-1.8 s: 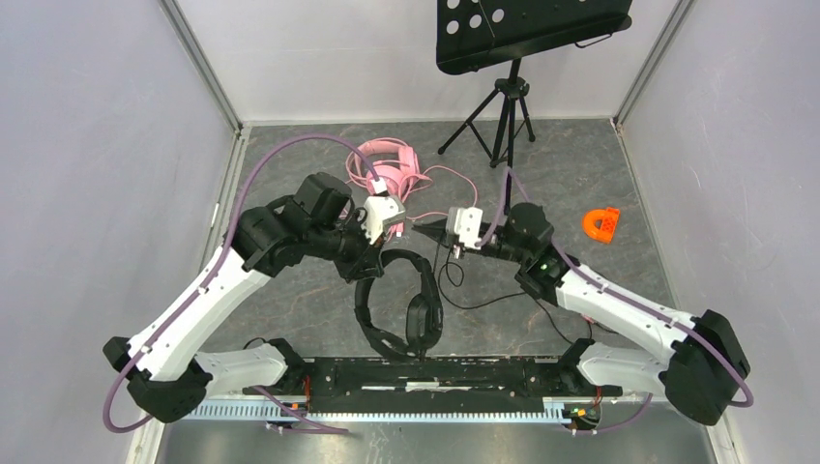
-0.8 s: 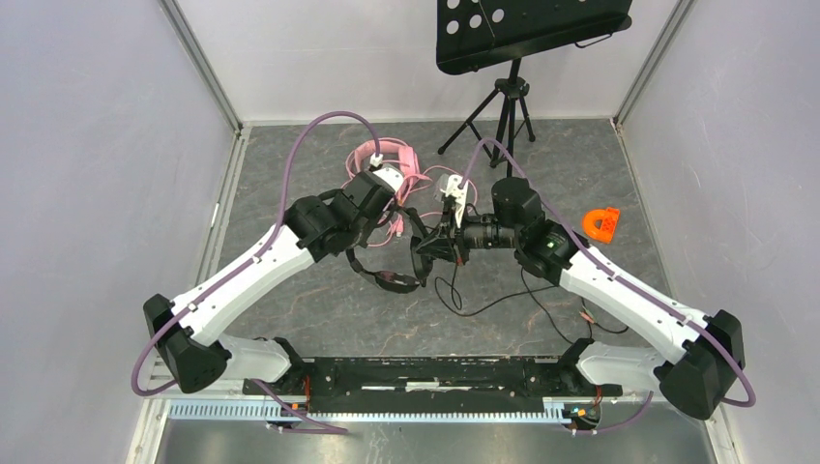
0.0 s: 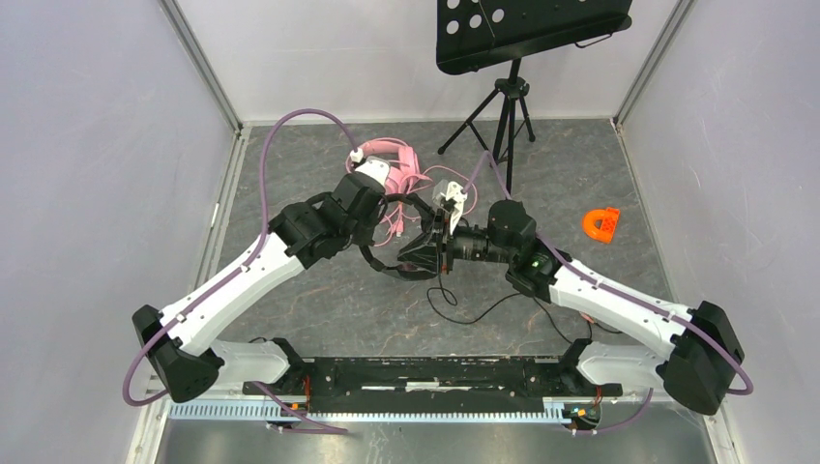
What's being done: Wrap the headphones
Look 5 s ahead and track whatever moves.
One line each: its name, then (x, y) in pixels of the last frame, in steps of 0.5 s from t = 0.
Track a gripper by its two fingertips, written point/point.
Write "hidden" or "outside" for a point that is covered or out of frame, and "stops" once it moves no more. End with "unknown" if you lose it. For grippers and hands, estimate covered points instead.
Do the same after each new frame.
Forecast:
black wired headphones: (401, 237) (404, 232) (407, 226) (410, 221) (415, 209) (421, 201) (426, 201) (428, 195) (429, 190) (428, 185) (433, 230)
robot's left gripper: (364, 224)/(366, 225) (376, 225)/(377, 226) (375, 222)/(377, 222) (374, 217)/(376, 218) (375, 206)/(376, 206) (380, 207)/(382, 206) (387, 208)/(389, 208) (389, 202)/(391, 202) (390, 199)/(392, 199) (388, 190)/(389, 190) (397, 223)/(398, 224)
robot's right gripper: (398, 257)/(399, 253) (402, 254)/(404, 249) (405, 246)/(409, 240) (402, 252)/(408, 240) (410, 256)/(417, 241) (421, 276)/(431, 252) (409, 270)/(418, 248) (409, 273)/(417, 253) (411, 269)/(411, 268) (425, 269)/(425, 269) (452, 244)/(452, 244)

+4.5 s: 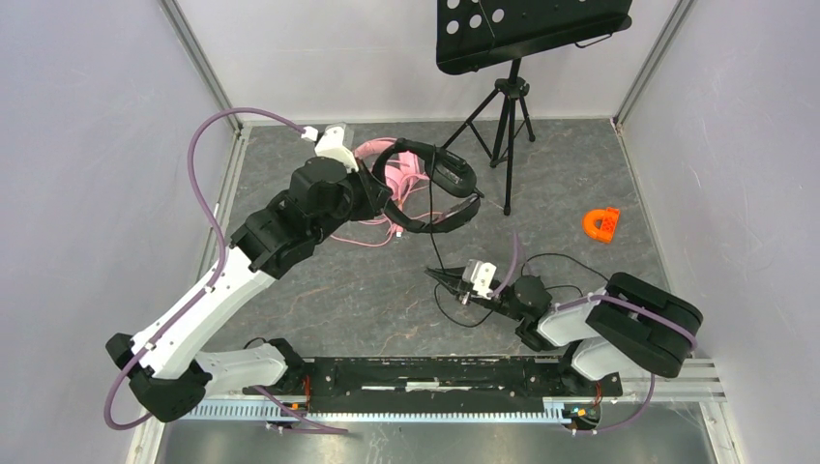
black wired headphones: (428, 185) (433, 231) (425, 271) (408, 285) (402, 277) (397, 268) (400, 252) (406, 233) (410, 213) (417, 197) (418, 196)
robot's left gripper: (388, 190)/(389, 190) (397, 224)/(398, 225) (400, 248)/(401, 250) (393, 243)/(393, 245) (390, 227)/(390, 228) (384, 219)/(385, 221) (374, 211)/(375, 213) (368, 212)/(369, 213) (368, 209)/(369, 209) (373, 201)/(374, 201) (382, 203)/(383, 202)
robot's right gripper: (425, 268)/(425, 268) (452, 244)/(452, 244) (457, 247)/(457, 247) (445, 264)/(445, 264) (439, 291)/(439, 290) (432, 296)/(432, 295) (422, 288)/(422, 287) (404, 267)/(404, 265) (400, 261)/(401, 260) (401, 263)/(401, 263) (404, 270)/(404, 270)

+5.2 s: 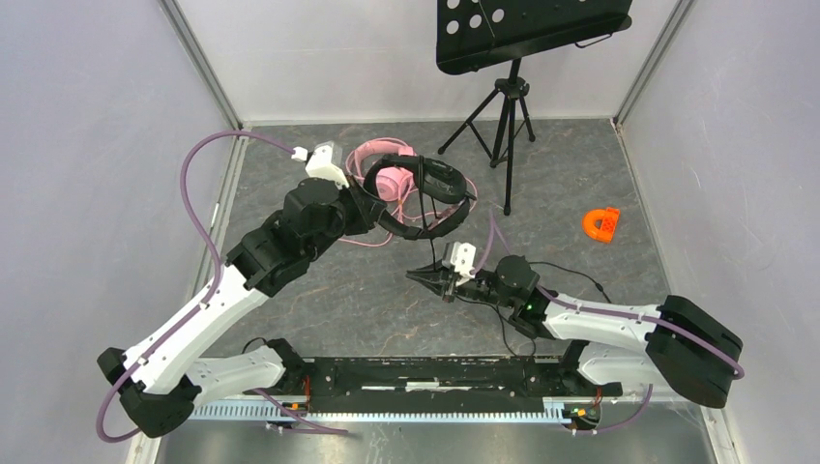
black wired headphones: (419, 196) (423, 197) (419, 190) (418, 201) (413, 231) (411, 276) (403, 282) (395, 287) (393, 285) (393, 277) (392, 268)
robot's left gripper: (381, 202)/(383, 202) (388, 205)/(390, 204) (385, 197)/(387, 197) (386, 204)/(387, 204) (378, 220)/(379, 220) (384, 243)/(385, 245) (379, 241)/(380, 243) (383, 234)/(383, 236) (385, 237)/(385, 239) (381, 229)/(381, 231) (372, 229)/(373, 231)
robot's right gripper: (406, 273)/(406, 273) (411, 281)/(411, 280) (415, 287)/(415, 287) (423, 285)/(423, 285) (443, 263)/(443, 263) (445, 250)/(445, 250) (443, 288)/(443, 288) (440, 303)/(440, 302) (438, 301)/(438, 300) (437, 303)/(436, 301) (413, 299)/(413, 299)

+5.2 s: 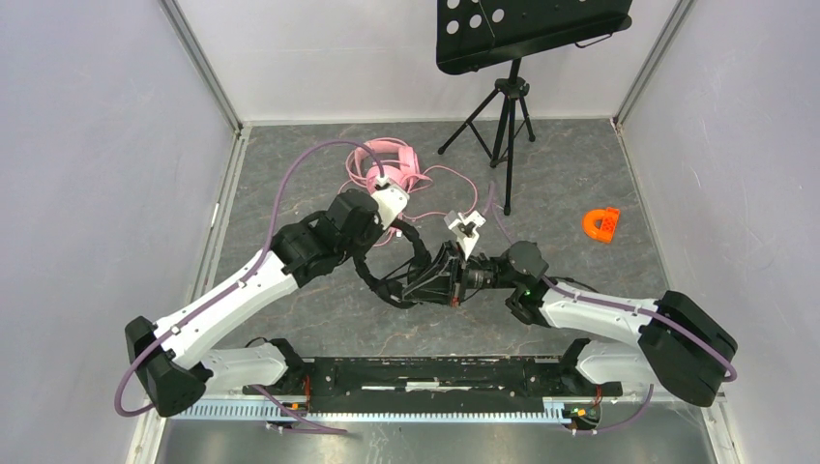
black wired headphones: (393, 263) (395, 248) (396, 232) (398, 221) (402, 212) (403, 206) (399, 199) (398, 195) (398, 190) (396, 182) (391, 185)
robot's left gripper: (365, 230)/(367, 231) (356, 231)/(358, 232) (356, 227)/(358, 227) (359, 220)/(360, 220) (364, 218)/(366, 217) (366, 214)/(368, 213) (363, 202)/(365, 201) (362, 204)/(364, 204) (365, 199)/(366, 198) (363, 187)/(365, 187) (359, 191)/(360, 191)
robot's right gripper: (402, 296)/(402, 294) (394, 289)/(394, 288) (389, 282)/(389, 281) (388, 276)/(389, 274) (393, 277)/(394, 274) (398, 282)/(400, 277) (403, 283)/(404, 283) (403, 282)/(403, 282) (402, 288)/(403, 285) (406, 294)/(406, 294) (410, 296)/(410, 296)

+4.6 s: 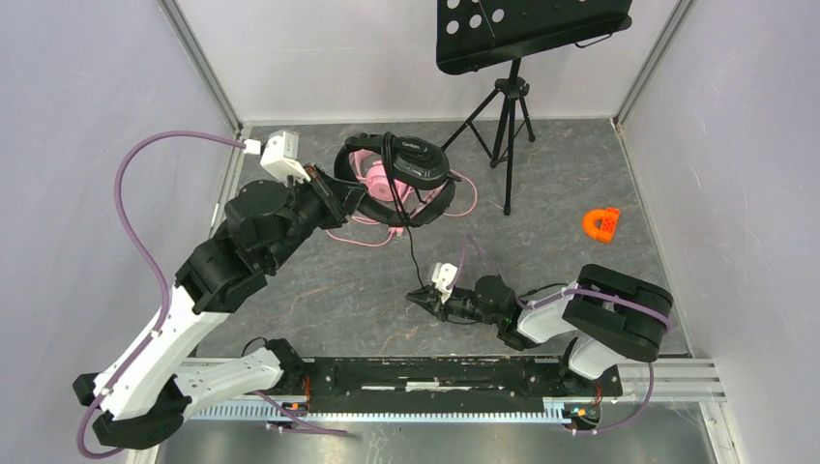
black wired headphones: (396, 179) (388, 185) (378, 189) (395, 242) (402, 290) (391, 285) (389, 273) (395, 272) (397, 268) (401, 262) (408, 254)
robot's left gripper: (363, 186)/(364, 185) (352, 192)/(353, 191) (334, 183)/(336, 183) (361, 233)/(363, 233) (374, 259)/(375, 261) (365, 247)/(366, 248) (361, 233)/(363, 234) (367, 233)/(369, 235) (362, 228)/(363, 230) (361, 235)/(362, 236) (366, 241)/(368, 241)
robot's right gripper: (406, 295)/(406, 295) (413, 294)/(413, 294) (417, 293)/(417, 293) (442, 265)/(442, 265) (449, 241)/(449, 241) (442, 254)/(442, 254) (438, 271)/(438, 271) (434, 278)/(434, 278) (424, 290)/(424, 290) (407, 295)/(407, 295) (407, 288)/(407, 288)

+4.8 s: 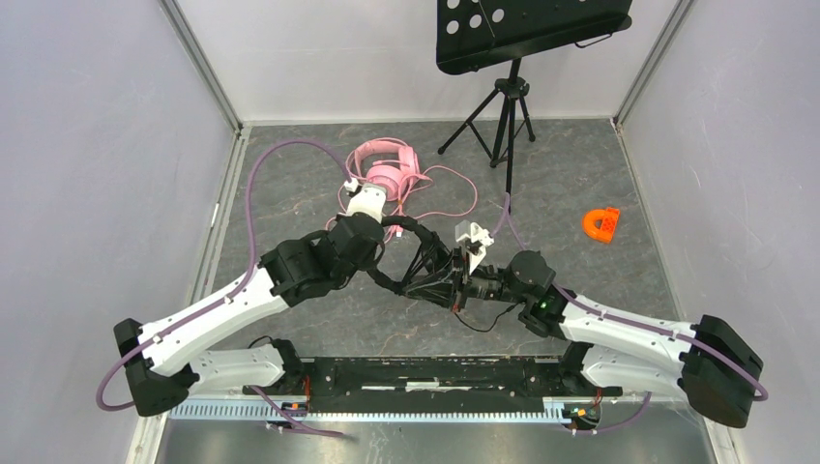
black wired headphones: (407, 255) (410, 253) (415, 235) (419, 227) (421, 227) (420, 219) (417, 211) (420, 221) (417, 273) (412, 311) (409, 305)
robot's left gripper: (367, 240)/(369, 241) (370, 244)/(371, 244) (377, 238)/(379, 237) (382, 232)/(383, 232) (384, 233)/(386, 232) (383, 227)/(385, 227) (381, 217)/(383, 217) (383, 221)/(384, 221) (396, 257)/(397, 258) (394, 266)/(394, 268) (398, 254)/(399, 256)
robot's right gripper: (406, 291)/(406, 290) (404, 285)/(404, 284) (405, 287)/(406, 285) (414, 291)/(414, 290) (415, 289)/(416, 286) (424, 296)/(425, 292) (427, 298)/(428, 296) (432, 286)/(432, 286) (445, 272)/(445, 272) (438, 299)/(438, 299) (437, 307)/(437, 307)

